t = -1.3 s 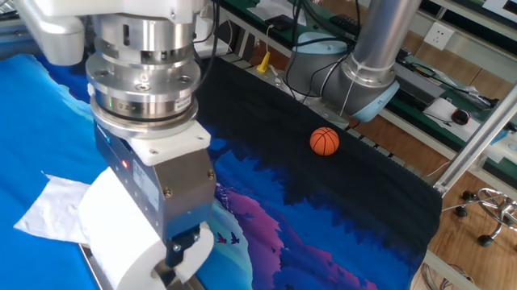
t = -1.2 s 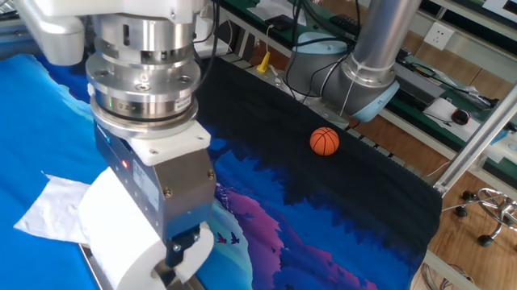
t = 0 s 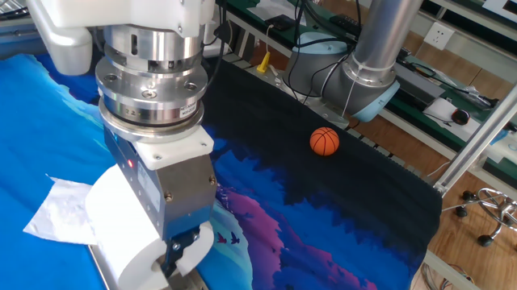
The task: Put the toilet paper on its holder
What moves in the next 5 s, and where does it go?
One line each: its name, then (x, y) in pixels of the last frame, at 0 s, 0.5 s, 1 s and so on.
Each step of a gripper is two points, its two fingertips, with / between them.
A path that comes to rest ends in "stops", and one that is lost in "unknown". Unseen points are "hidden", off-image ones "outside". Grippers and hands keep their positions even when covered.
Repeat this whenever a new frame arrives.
white toilet paper roll: (147, 230) (150, 228) (153, 226) (158, 228) (166, 233) (166, 234) (160, 233) (150, 234) (154, 236) (159, 245) (164, 254)
metal toilet paper holder: (150, 261) (153, 260) (156, 259) (160, 259) (167, 263) (167, 263) (165, 264) (158, 264) (160, 266) (164, 273) (168, 279)
robot gripper: (167, 273)/(131, 203) (171, 271)/(132, 202) (175, 270)/(133, 201) (180, 272)/(139, 202) (188, 277)/(148, 207) (187, 278)/(146, 208) (182, 278)/(142, 207) (166, 284)/(137, 209) (170, 284)/(142, 210) (178, 286)/(148, 221) (186, 288)/(155, 231)

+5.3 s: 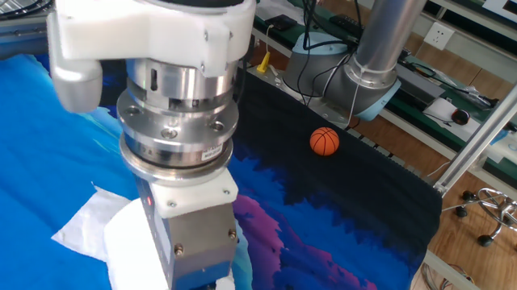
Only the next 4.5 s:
white toilet paper roll: (167, 260) (178, 265) (163, 261) (165, 269) (167, 279) (167, 279) (168, 275) stops
robot gripper: (191, 288)/(158, 238) (213, 288)/(160, 238) (196, 288)/(140, 236) (199, 288)/(141, 242) (202, 288)/(143, 250) (189, 288)/(130, 242) (168, 288)/(109, 226) (113, 262)/(65, 200) (28, 228)/(7, 172) (4, 234)/(0, 176)

